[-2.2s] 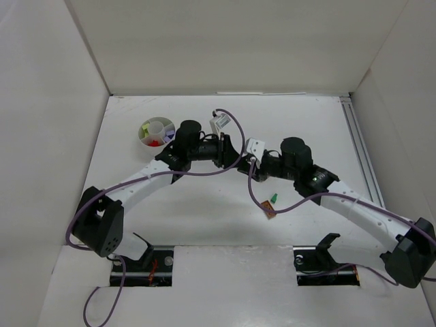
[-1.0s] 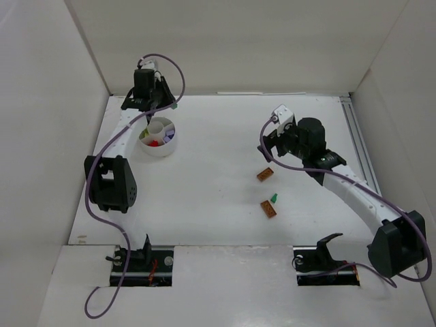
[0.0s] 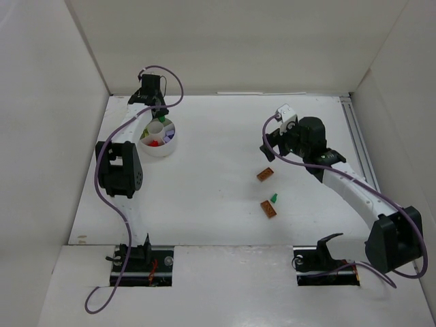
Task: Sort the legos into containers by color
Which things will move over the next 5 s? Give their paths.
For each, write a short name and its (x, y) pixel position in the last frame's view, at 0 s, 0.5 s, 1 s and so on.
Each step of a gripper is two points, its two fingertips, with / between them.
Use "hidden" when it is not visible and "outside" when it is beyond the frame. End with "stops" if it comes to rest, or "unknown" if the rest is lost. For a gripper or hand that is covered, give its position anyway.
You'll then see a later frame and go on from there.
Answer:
small green lego piece: (274, 198) (274, 198) (274, 198) (274, 198) (274, 198) hidden hidden (249, 162) hidden hidden hidden
robot's left gripper: (157, 115)/(162, 113) (156, 115)/(164, 112) (152, 104)/(175, 98) (193, 131)/(214, 130) (206, 135)/(226, 137) (207, 136)/(227, 138) (230, 155)/(241, 160) (243, 160)/(250, 165) (246, 160)/(251, 163) (247, 159)/(251, 162) (248, 156)/(250, 157)
robot's right gripper: (260, 147)/(278, 134) (261, 149)/(279, 135) (271, 166)/(292, 159) (272, 193)/(287, 194) (270, 194)/(278, 195) (272, 195)/(275, 195) (258, 171)/(261, 169) (246, 165)/(248, 161) (243, 166)/(245, 162) (242, 163)/(244, 160) (241, 157)/(243, 154)

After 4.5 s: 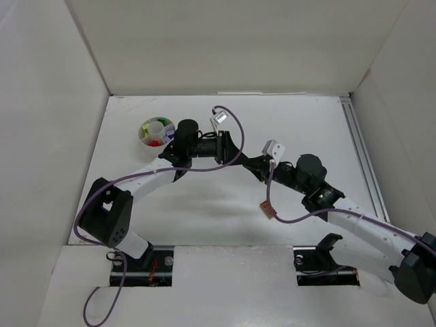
small green lego piece: hidden hidden hidden (245, 156) (239, 150) (199, 120) (172, 106) (167, 113) (162, 119) (164, 122) hidden
robot's left gripper: (247, 159)/(251, 161) (248, 155)/(250, 156) (248, 151)/(250, 152) (244, 150)/(246, 151) (238, 145)/(240, 145) (199, 115)/(201, 115) (167, 106)/(170, 105) (162, 113)/(165, 112) (160, 114)/(164, 113) (155, 116)/(171, 111) (179, 125)/(200, 121)
robot's right gripper: (242, 163)/(244, 159) (241, 157)/(243, 153) (241, 153)/(243, 150) (236, 158)/(242, 150) (238, 164)/(249, 149) (245, 167)/(261, 151) (260, 160)/(280, 147) (261, 162)/(280, 149) (261, 162)/(280, 149) (262, 161)/(281, 148) (260, 171)/(280, 173)

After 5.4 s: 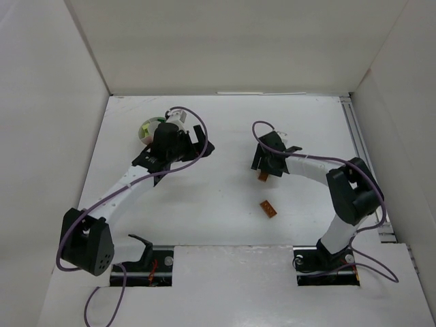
brown lego plate: (264, 174) (260, 174) (252, 173) (239, 166) (233, 164) (230, 164) (203, 149) (163, 126) (155, 125) (157, 129) hidden
robot's left gripper: (193, 151)/(214, 147) (196, 149)/(217, 146) (210, 151)/(228, 153) (227, 159)/(236, 165) (229, 161)/(233, 163) (230, 161)/(232, 161) (194, 125)/(197, 125) (154, 118)/(157, 117) (149, 123)/(152, 122) (146, 125)/(157, 122) (150, 118)/(173, 110)
robot's right gripper: (255, 168)/(270, 172) (257, 172)/(264, 173) (239, 162)/(244, 155) (230, 170)/(231, 161) (226, 170)/(228, 160) (224, 166)/(229, 153) (236, 160)/(250, 138) (260, 161)/(278, 145) (262, 163)/(279, 149) (266, 179)/(283, 165) (261, 214)/(276, 203)

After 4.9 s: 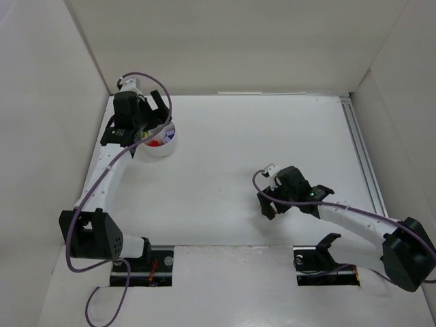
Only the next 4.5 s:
brown lego plate: (268, 209) (266, 209) (251, 190) hidden hidden hidden (207, 130) hidden (156, 127) hidden
robot's left gripper: (147, 120)/(170, 112) (159, 124)/(180, 117) (199, 144)/(214, 145) (235, 173)/(241, 178) (243, 180)/(244, 181) (244, 178)/(245, 179) (210, 136)/(213, 136) (153, 118)/(156, 117) (150, 128)/(156, 126) (138, 121)/(161, 111)
robot's right gripper: (262, 212)/(277, 200) (265, 214)/(271, 210) (253, 199)/(258, 192) (244, 187)/(247, 179) (244, 184)/(246, 176) (239, 191)/(247, 167) (251, 173)/(267, 153) (272, 163)/(291, 152) (271, 166)/(290, 154) (274, 161)/(293, 150)

